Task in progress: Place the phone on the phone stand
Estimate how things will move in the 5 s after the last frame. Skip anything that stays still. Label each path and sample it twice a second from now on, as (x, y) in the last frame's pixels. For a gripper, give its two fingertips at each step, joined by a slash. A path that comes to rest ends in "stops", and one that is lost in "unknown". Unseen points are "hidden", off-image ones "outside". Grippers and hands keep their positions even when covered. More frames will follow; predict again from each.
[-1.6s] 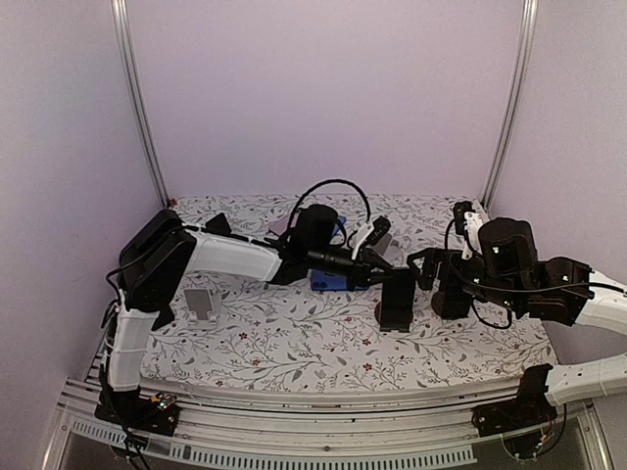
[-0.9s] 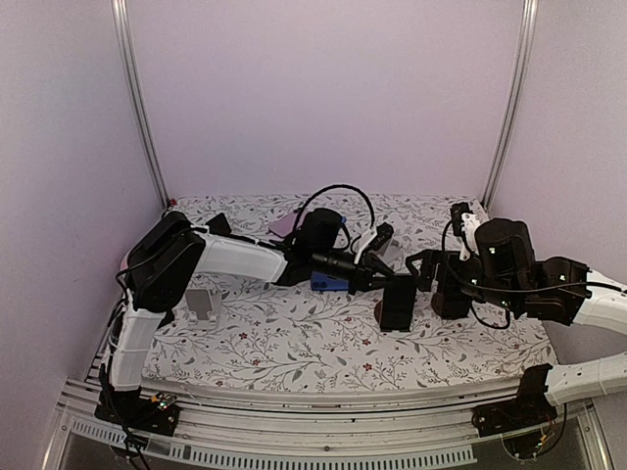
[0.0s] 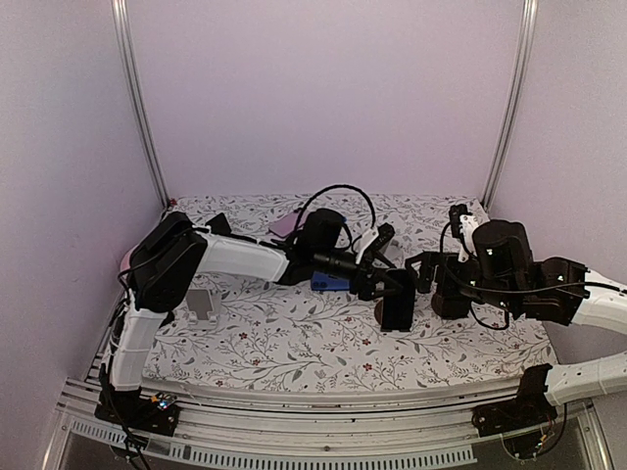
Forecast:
white phone stand: (383, 246) (383, 246) (383, 246) (383, 246) (383, 246) (383, 246) (381, 249) (385, 231) (393, 193) (410, 170) (409, 172)
robot's left gripper: (395, 270)/(400, 290) (378, 239)/(390, 263) (322, 245)/(341, 266) (276, 247)/(298, 266) (267, 249)/(290, 266) (270, 254)/(294, 271) (276, 263)/(300, 279) (303, 285)/(327, 300) (342, 286)/(364, 294) (351, 266)/(372, 269) (342, 260)/(367, 267)
robot's right gripper: (407, 263)/(444, 263) (403, 256)/(441, 257) (394, 218)/(429, 219) (382, 222)/(409, 220) (381, 229)/(396, 229) (381, 237)/(386, 237) (381, 238)/(382, 238) (382, 234)/(383, 234) (394, 178)/(395, 178) (416, 157)/(417, 157) (417, 158)/(418, 158)

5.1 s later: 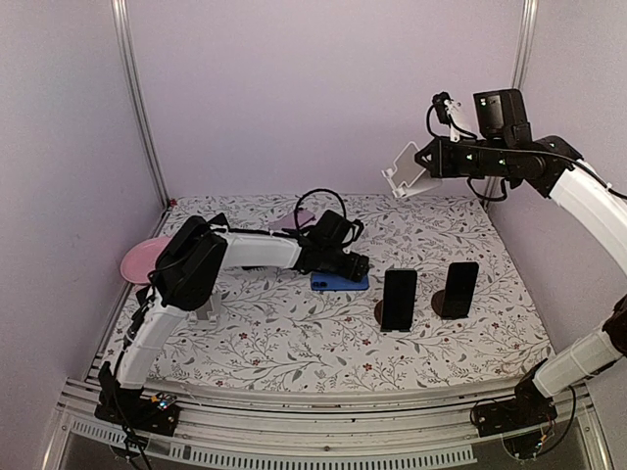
blue phone: (340, 280) (330, 280) (320, 280) (307, 276) (294, 272) (282, 268) stops
white phone stand: (409, 172) (411, 174) (414, 175) (385, 209) (355, 243) (326, 278) (328, 290) (331, 301) (332, 304) stops
robot's left gripper: (342, 261)/(367, 270) (347, 260)/(373, 274) (313, 268)/(341, 284) (269, 274)/(299, 286) (249, 285)/(280, 297) (265, 278)/(293, 292) (274, 280)/(300, 293) (281, 291)/(304, 303) (292, 306)/(303, 311) (303, 309)/(311, 312) (311, 316)/(319, 320)
robot's right gripper: (418, 158)/(419, 158) (422, 155)/(423, 155) (423, 161)/(424, 161) (389, 181)/(390, 181) (339, 231)/(340, 230) (327, 264)/(328, 263) (328, 288)/(329, 286) (326, 293)/(335, 276) (323, 232)/(348, 207) (359, 177)/(393, 164) (363, 179)/(398, 166)

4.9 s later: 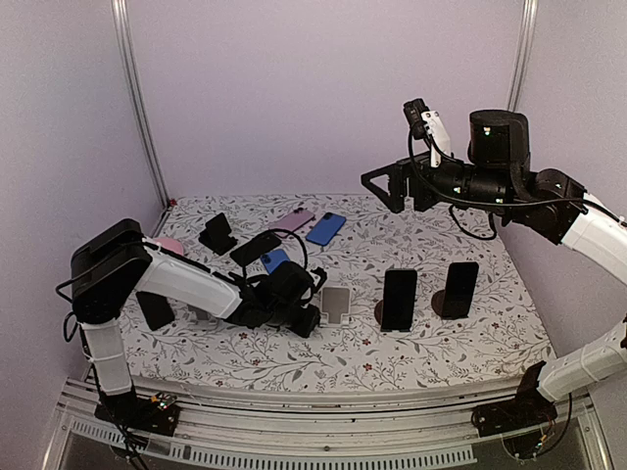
robot's left gripper: (311, 316)/(319, 320) (313, 315)/(321, 319) (283, 287)/(308, 293) (270, 264)/(305, 263) (266, 272)/(299, 268) (257, 277)/(290, 273) (253, 273)/(285, 270) (257, 267)/(287, 266) (258, 267)/(284, 266) stops
robot's right gripper: (363, 179)/(398, 166) (364, 182)/(399, 169) (368, 183)/(403, 172) (372, 184)/(405, 175) (375, 185)/(406, 176) (374, 190)/(406, 181) stops

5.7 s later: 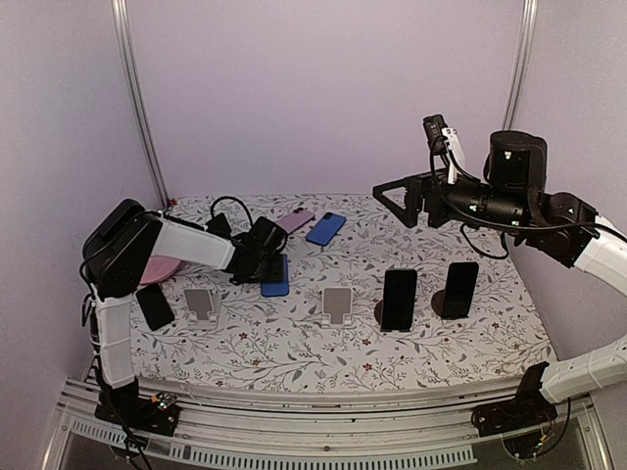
robot's left gripper: (261, 272)/(279, 272) (260, 274)/(279, 274) (257, 277)/(280, 277) (254, 280)/(287, 283) (254, 281)/(287, 285) (265, 270)/(298, 271) (264, 267)/(297, 269) (264, 269)/(289, 270) (255, 281)/(276, 282) (259, 263)/(293, 264) (257, 272)/(290, 272)
robot's right gripper: (374, 191)/(405, 183) (374, 192)/(405, 183) (367, 192)/(399, 184) (363, 189)/(398, 183) (365, 179)/(400, 173) (369, 181)/(404, 174) (373, 178)/(407, 171) (373, 178)/(407, 171) (372, 182)/(407, 175) (373, 181)/(408, 174) (378, 178)/(413, 172)

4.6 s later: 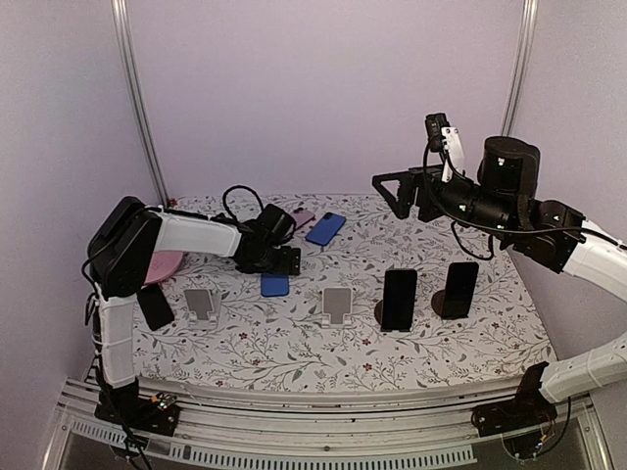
robot's left gripper: (261, 265)/(295, 265) (258, 272)/(289, 272) (260, 271)/(288, 272) (262, 272)/(286, 273) (259, 275)/(282, 277) (261, 275)/(285, 278) (262, 276)/(295, 282) (265, 279)/(297, 286) (269, 279)/(294, 285) (269, 279)/(293, 285) (263, 283)/(287, 290)
robot's right gripper: (374, 180)/(409, 173) (380, 176)/(414, 170) (379, 176)/(413, 171) (378, 177)/(411, 172) (361, 188)/(395, 182) (348, 183)/(382, 179) (348, 185)/(382, 181) (348, 186)/(383, 181) (349, 185)/(383, 181) (349, 185)/(383, 181) (322, 200)/(354, 197)

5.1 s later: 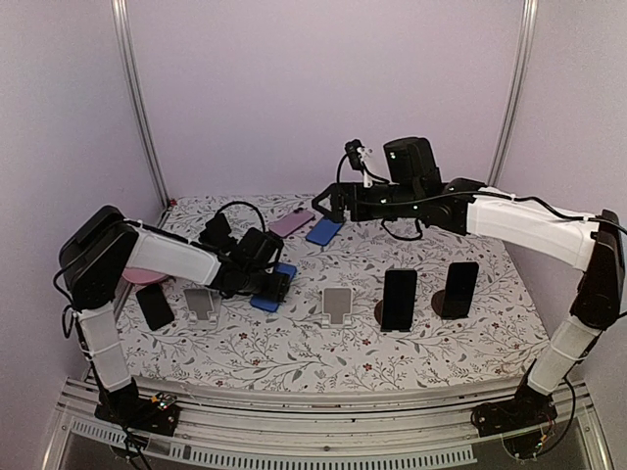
blue phone: (273, 287) (280, 270) (286, 260) (290, 256) (294, 251) (299, 249) (302, 238) (299, 231) (294, 235) (294, 232) (296, 230)
robot's left gripper: (263, 280)/(287, 287) (269, 266)/(292, 274) (277, 251)/(300, 260) (280, 246)/(303, 255) (282, 235)/(305, 244) (274, 229)/(306, 241) (267, 232)/(300, 245) (265, 234)/(300, 251) (257, 243)/(291, 262) (258, 238)/(294, 261) (264, 238)/(297, 261)
robot's right gripper: (315, 203)/(346, 202) (300, 213)/(328, 216) (295, 233)/(319, 239) (294, 227)/(309, 234) (302, 233)/(304, 234) (311, 223)/(312, 225) (314, 218)/(315, 219) (313, 212)/(315, 213) (310, 215)/(312, 217) (311, 208)/(313, 210) (310, 210)/(312, 212)

